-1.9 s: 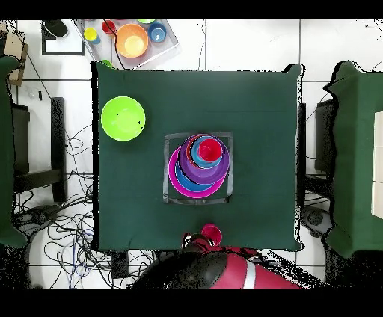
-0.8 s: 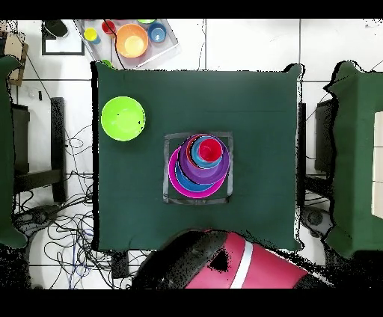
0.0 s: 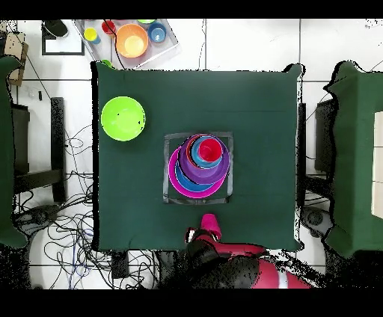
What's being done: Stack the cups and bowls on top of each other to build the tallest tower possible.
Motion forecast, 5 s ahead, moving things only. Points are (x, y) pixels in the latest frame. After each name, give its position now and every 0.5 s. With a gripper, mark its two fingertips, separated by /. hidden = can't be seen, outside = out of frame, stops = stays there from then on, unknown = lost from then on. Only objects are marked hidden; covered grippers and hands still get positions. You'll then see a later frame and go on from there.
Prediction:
pink plastic cup: (210, 227) (212, 216) (219, 210) hidden hidden (261, 224) hidden (195, 158) (186, 156) (191, 152) (196, 146)
gripper: (201, 227)/(201, 227) (204, 217)/(204, 217) (211, 213)/(211, 213) (223, 214)/(223, 214) (243, 224)/(243, 224) (230, 198)/(230, 198) (202, 165)/(202, 165) (182, 153)/(182, 153) (172, 154)/(172, 154) (179, 148)/(179, 148) (183, 139)/(183, 139)

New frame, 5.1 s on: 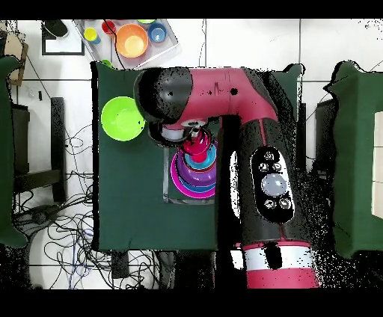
pink plastic cup: (196, 145) (197, 146) (201, 147) (202, 150) (201, 156) (203, 167) (205, 173) (205, 169) (204, 164) (202, 165) (200, 162)
gripper: (183, 139)/(183, 139) (183, 140)/(183, 140) (190, 143)/(190, 143) (191, 145)/(191, 145) (189, 152)/(189, 152) (191, 162)/(191, 162) (194, 175)/(194, 175) (194, 167)/(194, 167) (193, 158)/(193, 158) (193, 162)/(193, 162) (184, 165)/(196, 166)

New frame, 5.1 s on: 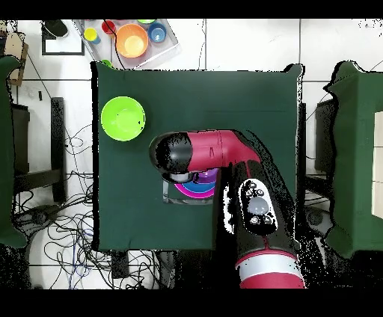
gripper: (183, 164)/(196, 166) (182, 165)/(195, 167) (174, 181)/(187, 183) (143, 178)/(157, 182) (125, 149)/(138, 153) (133, 135)/(145, 139) (139, 134)/(150, 138) (134, 123)/(145, 128) (131, 117)/(142, 122) (137, 116)/(147, 121) (140, 120)/(150, 125)

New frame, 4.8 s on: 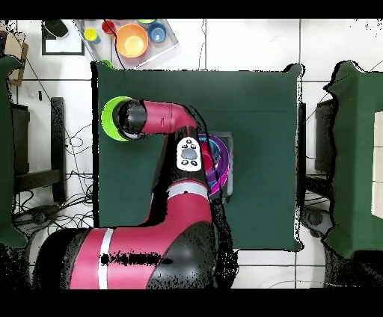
lime green bowl: (123, 118) (123, 118) (123, 118) (121, 116) (120, 116) (122, 119) (117, 114) (121, 120) (170, 140) (187, 173) (194, 202)
gripper: (140, 119)/(150, 124) (138, 125)/(147, 129) (138, 124)/(141, 125) (137, 120)/(137, 120) (137, 127)/(137, 127) (139, 132)/(139, 132) (134, 131)/(134, 131) (139, 145)/(139, 145) (186, 160)/(186, 160) (221, 190)/(221, 190) (211, 214)/(211, 214)

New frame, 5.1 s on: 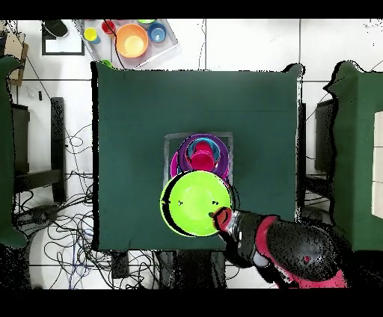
lime green bowl: (196, 203) (210, 208) (218, 197) (221, 179) (215, 176) (214, 174) (213, 174) (208, 179) (202, 182) (195, 182) (189, 178)
gripper: (212, 215)/(212, 215) (225, 219)/(225, 219) (236, 207)/(236, 207) (241, 191)/(241, 191) (233, 185)/(233, 185) (231, 182)/(231, 182) (232, 180)/(232, 180) (227, 183)/(227, 183) (224, 184)/(224, 184) (217, 183)/(217, 183) (209, 184)/(209, 184)

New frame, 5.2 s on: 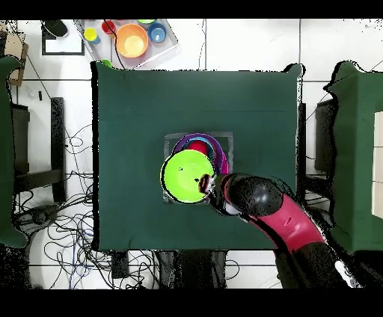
lime green bowl: (187, 176) (194, 169) (200, 165) (200, 166) (197, 166) (196, 163) (198, 158) (205, 154) (202, 161) (200, 162) (198, 158)
gripper: (206, 184)/(206, 184) (212, 180)/(212, 180) (220, 172)/(220, 172) (219, 169)/(219, 169) (216, 168)/(216, 168) (214, 167)/(214, 167) (218, 166)/(218, 166) (223, 165)/(223, 165) (221, 173)/(221, 173) (218, 173)/(218, 173) (216, 169)/(216, 169)

